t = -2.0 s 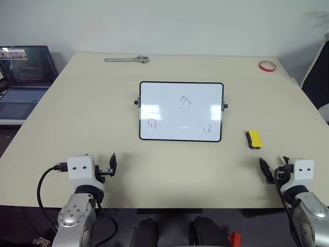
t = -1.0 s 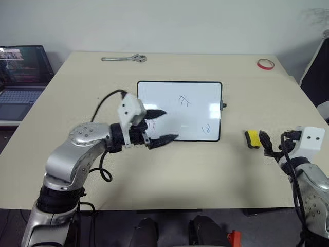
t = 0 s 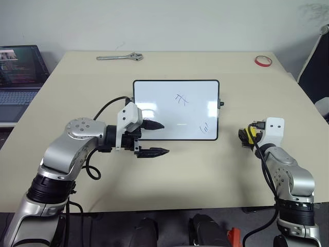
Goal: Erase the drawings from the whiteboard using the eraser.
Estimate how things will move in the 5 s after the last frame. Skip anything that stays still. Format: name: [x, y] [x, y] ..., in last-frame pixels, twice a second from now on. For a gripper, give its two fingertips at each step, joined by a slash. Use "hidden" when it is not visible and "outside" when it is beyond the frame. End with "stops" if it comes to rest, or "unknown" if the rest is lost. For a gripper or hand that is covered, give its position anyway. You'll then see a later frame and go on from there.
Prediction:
yellow and black eraser: [249, 136] [252, 136] [232, 123] [200, 107] [181, 104] [181, 93] [187, 94] [181, 100] [182, 95] [183, 102] [185, 109]
left gripper: [164, 127]/[170, 151] [161, 126]/[167, 149] [146, 122]/[157, 141] [137, 115]/[152, 131] [139, 110]/[154, 126] [141, 111]/[156, 127] [142, 111]/[157, 128] stops
right gripper: [239, 130]/[261, 128] [245, 130]/[256, 128] [223, 119]/[235, 116] [191, 106]/[203, 101] [174, 105]/[184, 98] [174, 94]/[184, 87] [181, 94]/[190, 87] [175, 101]/[184, 94] [175, 96]/[185, 89] [177, 103]/[186, 96] [178, 110]/[187, 103]

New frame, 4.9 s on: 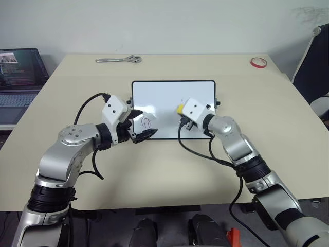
yellow and black eraser: [184, 112] [188, 103] [194, 99] [199, 100] [217, 129] [230, 154] [212, 126] [211, 128] [201, 136] [203, 133] [207, 129]
left gripper: [143, 112]/[158, 129] [143, 112]/[158, 129] [144, 112]/[159, 129] [145, 112]/[159, 128] [152, 125]/[164, 144] [164, 139]/[171, 163] [169, 138]/[174, 162] [167, 142]/[171, 165] [165, 144]/[170, 167] stops
right gripper: [177, 113]/[186, 105] [181, 104]/[190, 96] [187, 100]/[196, 92] [192, 100]/[202, 93] [203, 126]/[215, 119] [216, 150]/[228, 145] [205, 126]/[214, 119] [205, 128]/[214, 121] [194, 137]/[204, 129] [196, 134]/[205, 126] [200, 130]/[209, 122]

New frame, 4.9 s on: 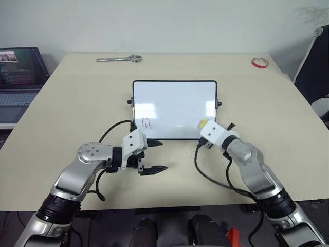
yellow and black eraser: [207, 127] [205, 137] [207, 135] [211, 128] [210, 126] [205, 131] [194, 141] [168, 124] [154, 117] [153, 128] [155, 132]
left gripper: [163, 144]/[168, 167] [163, 144]/[168, 168] [163, 145]/[168, 168] [163, 144]/[168, 167] [153, 139]/[161, 161] [127, 134]/[141, 150] [104, 133]/[122, 145] [108, 130]/[125, 143] [113, 130]/[130, 143] [114, 133]/[131, 146] [112, 135]/[128, 149]
right gripper: [200, 128]/[210, 120] [198, 138]/[207, 130] [201, 136]/[210, 128] [205, 129]/[214, 121] [203, 127]/[212, 119] [194, 131]/[205, 123] [180, 141]/[190, 133] [158, 125]/[166, 117] [147, 119]/[152, 111] [146, 131]/[149, 123] [148, 135]/[150, 126]

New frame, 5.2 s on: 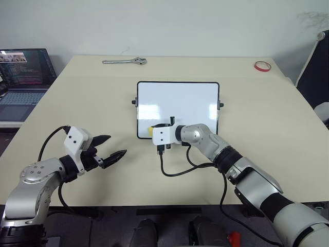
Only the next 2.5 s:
yellow and black eraser: [157, 132] [166, 114] [232, 102] [248, 131] stops
left gripper: [111, 136]/[127, 150] [114, 136]/[129, 150] [164, 121]/[174, 145] [199, 122]/[203, 147] [188, 114]/[195, 136] [164, 103]/[179, 122]
right gripper: [150, 136]/[152, 127] [158, 116]/[161, 107] [223, 101]/[235, 97] [239, 127]/[251, 123] [238, 119]/[255, 115] [237, 109]/[261, 105]

